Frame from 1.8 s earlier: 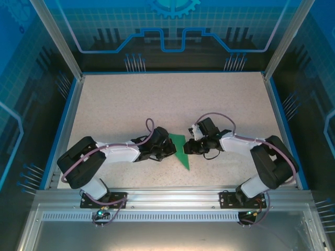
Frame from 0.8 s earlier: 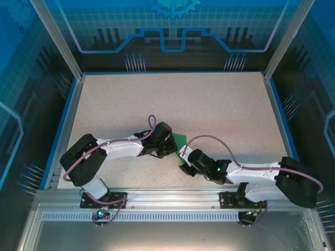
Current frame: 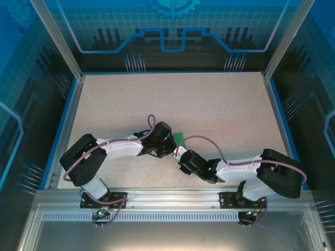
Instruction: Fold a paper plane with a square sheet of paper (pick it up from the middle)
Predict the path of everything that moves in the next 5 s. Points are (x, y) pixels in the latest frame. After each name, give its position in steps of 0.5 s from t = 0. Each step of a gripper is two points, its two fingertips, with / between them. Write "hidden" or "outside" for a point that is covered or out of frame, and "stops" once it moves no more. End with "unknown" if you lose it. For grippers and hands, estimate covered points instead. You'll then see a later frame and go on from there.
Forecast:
robot's left gripper: (175, 150)/(176, 150) (176, 148)/(176, 148) (176, 150)/(176, 150) (170, 150)/(177, 147) (168, 147)/(178, 143) (169, 152)/(178, 146) (176, 148)/(179, 146) (179, 145)/(179, 145) (178, 147)/(179, 146) (175, 147)/(180, 145) (167, 140)/(176, 136)

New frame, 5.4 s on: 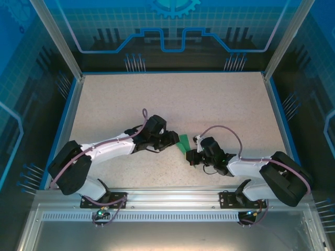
robot's left gripper: (171, 144)/(178, 141) (179, 151)/(187, 147) (183, 149)/(191, 145) (181, 150)/(188, 147) (181, 149)/(189, 145) (181, 149)/(184, 147) (183, 147)/(183, 147) (182, 148)/(183, 147) (181, 148)/(183, 147) (180, 148)/(181, 147) (178, 147)/(181, 146)
robot's right gripper: (186, 154)/(186, 154) (187, 155)/(188, 155) (187, 155)/(187, 155) (189, 154)/(190, 154) (189, 154)/(190, 154) (186, 157)/(188, 156) (185, 161)/(190, 157) (190, 162)/(192, 160) (189, 161)/(189, 161) (185, 162)/(188, 160) (186, 161)/(186, 161)

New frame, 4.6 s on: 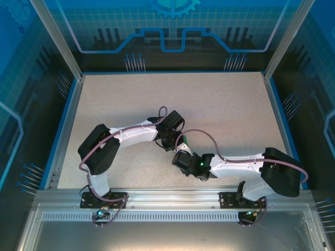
robot's left gripper: (180, 148)/(181, 147) (176, 147)/(181, 145) (168, 143)/(177, 138) (175, 145)/(182, 141) (179, 145)/(185, 142) stops
robot's right gripper: (186, 162)/(188, 160) (186, 161)/(186, 161) (184, 157)/(184, 157) (179, 157)/(179, 157) (179, 157)/(179, 157) (181, 156)/(181, 156) (180, 156)/(180, 156) (180, 156)/(183, 156) (181, 154)/(187, 154) stops

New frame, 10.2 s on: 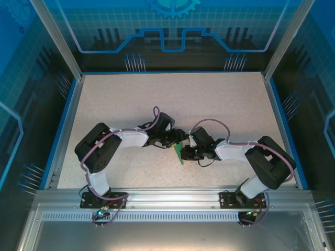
robot's right gripper: (181, 156)/(184, 156) (184, 156)/(186, 156) (180, 158)/(181, 158) (181, 158)/(182, 158) (181, 160)/(182, 160) (181, 160)/(181, 160) (184, 167)/(185, 167) (184, 162)/(186, 162) (179, 157)/(181, 157) (181, 160)/(183, 160) (182, 163)/(183, 163)

